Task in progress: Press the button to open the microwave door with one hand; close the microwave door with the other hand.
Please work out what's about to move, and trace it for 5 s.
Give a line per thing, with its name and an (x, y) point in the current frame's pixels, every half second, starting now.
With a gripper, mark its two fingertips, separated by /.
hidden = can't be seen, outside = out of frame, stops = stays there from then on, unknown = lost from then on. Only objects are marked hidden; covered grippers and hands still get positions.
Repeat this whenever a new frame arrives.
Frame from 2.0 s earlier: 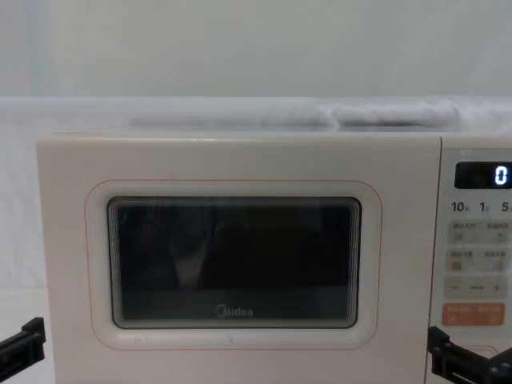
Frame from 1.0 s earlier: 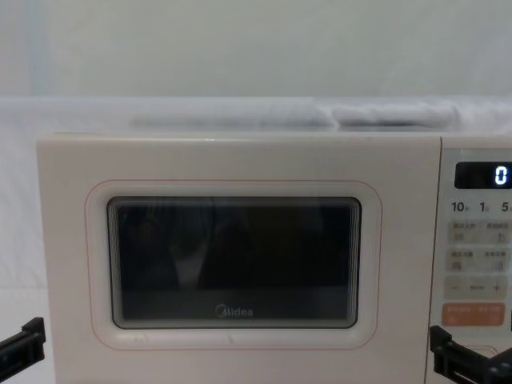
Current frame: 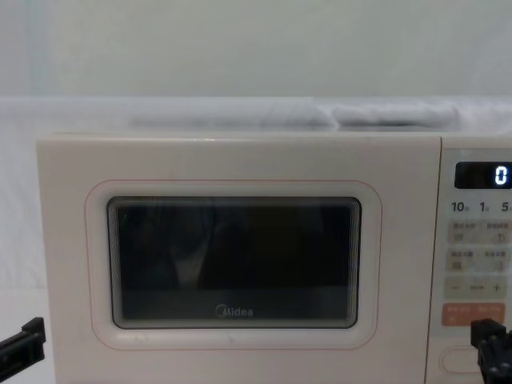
cream microwave door with dark window: (238, 262) (238, 262) (238, 262) (238, 262) (238, 262) (238, 262) (238, 262) (238, 262) (238, 262) (235, 262) (206, 265)
right gripper: (477, 331)/(486, 329) (478, 331)/(487, 330) (478, 331)/(487, 330) (466, 314)/(475, 312) (466, 335)/(475, 334) (460, 361)/(468, 359) (466, 363)/(474, 361) (465, 360)/(473, 358) (461, 357)/(469, 355) (455, 357)/(463, 355) (450, 355)/(458, 354)

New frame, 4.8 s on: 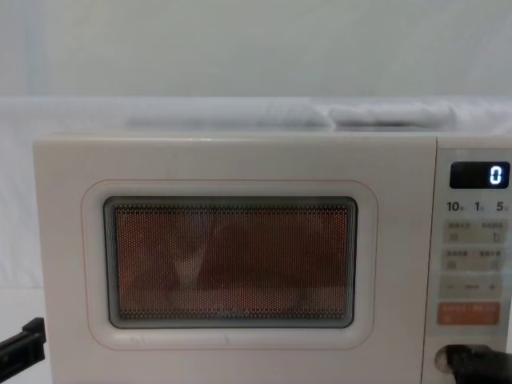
cream microwave door with dark window: (234, 262) (164, 270) (90, 275) (36, 274) stops
right gripper: (450, 355)/(458, 354) (450, 356)/(458, 354) (453, 358)/(461, 356) (462, 363)/(471, 361) (484, 347)/(490, 345) (509, 324)/(510, 322) outside outside outside outside outside

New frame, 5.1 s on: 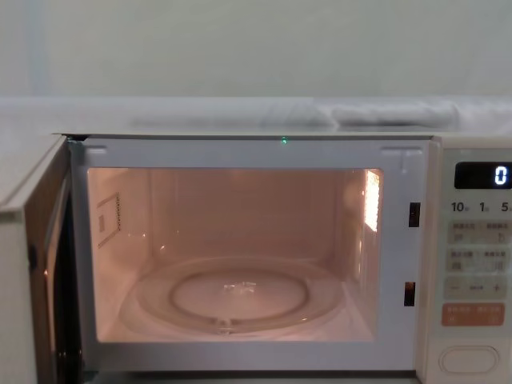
cream microwave door with dark window: (35, 274) (35, 274) (35, 274) (35, 274) (35, 274) (35, 274) (35, 274) (35, 274) (35, 274) (111, 277) (206, 278)
left gripper: outside outside outside outside outside outside outside outside outside (46, 198)/(39, 194) (131, 198)/(124, 195)

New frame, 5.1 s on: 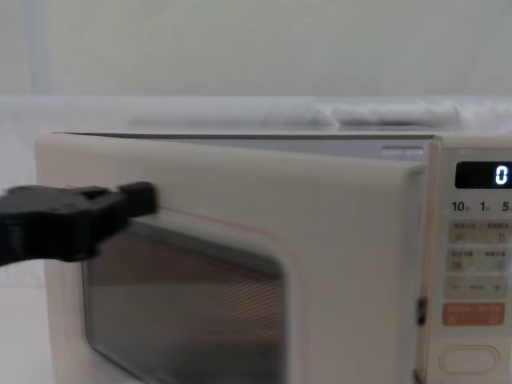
cream microwave door with dark window: (225, 278) (248, 273) (250, 271) (249, 267) (244, 264) (240, 262) stops
left gripper: (152, 198)/(145, 195) (237, 198)/(230, 195) (307, 189)/(300, 186) (310, 184)/(302, 182) (314, 175)/(306, 173) (315, 169)/(307, 167) (315, 166)/(307, 165) (330, 163)/(322, 161) (304, 179)/(296, 177) (197, 224)/(189, 222) (83, 255)/(75, 253)

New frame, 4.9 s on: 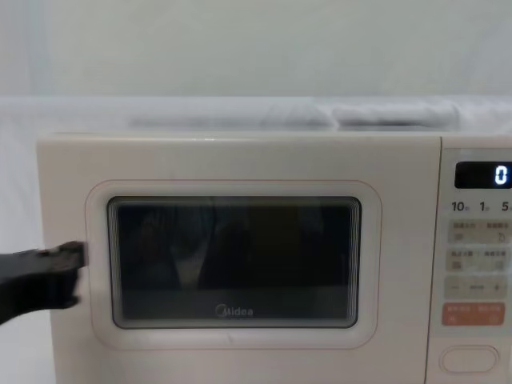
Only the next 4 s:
left gripper: (83, 255)/(75, 253) outside outside (0, 319)/(0, 317) outside (0, 331)/(0, 327) (7, 331)/(0, 323) (26, 330)/(0, 317) (38, 330)/(0, 315)

